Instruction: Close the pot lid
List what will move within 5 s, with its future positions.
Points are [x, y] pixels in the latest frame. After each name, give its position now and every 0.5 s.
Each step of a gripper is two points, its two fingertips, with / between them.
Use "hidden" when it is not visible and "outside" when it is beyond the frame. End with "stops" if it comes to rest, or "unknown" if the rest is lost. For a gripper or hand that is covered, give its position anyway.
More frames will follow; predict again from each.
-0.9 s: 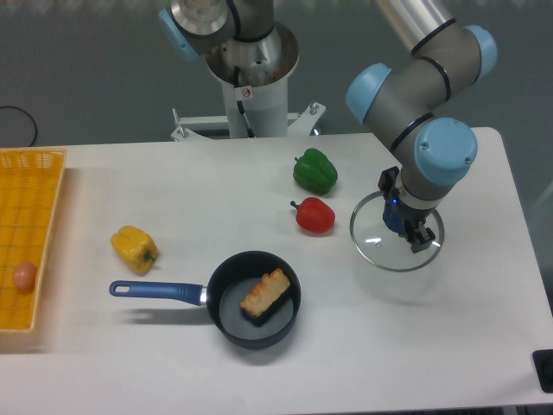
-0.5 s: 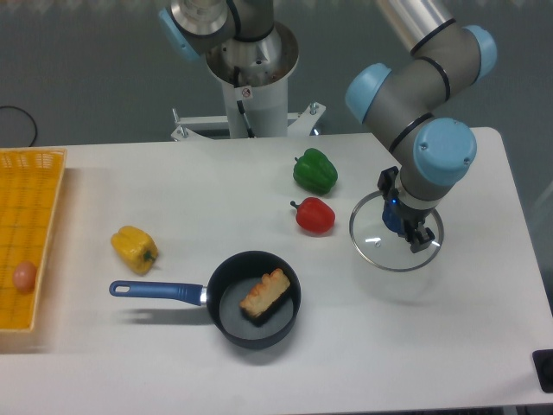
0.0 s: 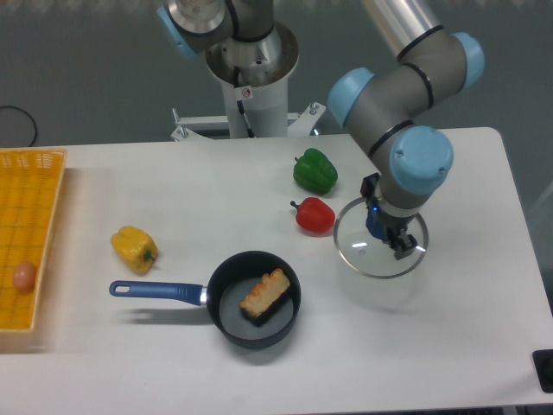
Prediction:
glass pot lid with blue knob: [381, 237] [358, 244] [328, 250] [301, 256] [282, 263] [271, 273] [261, 282] [256, 289] [252, 294] stops
gripper: [388, 241]/[373, 214] [364, 247]/[348, 220] [337, 256]/[320, 229] [307, 258]/[289, 232] [287, 266]/[268, 240] [279, 278]/[261, 252] [270, 286]/[251, 260] [263, 291]/[244, 266] [259, 297]/[240, 272] stops

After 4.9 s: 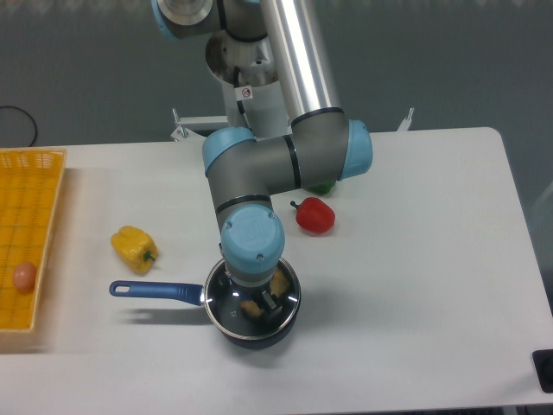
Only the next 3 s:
gripper: [259, 300]/[240, 274] [259, 300]/[241, 274] [259, 300]/[240, 274] [259, 301]/[239, 272] [262, 302]/[237, 268] [285, 285]/[255, 246] [364, 259]/[336, 218]

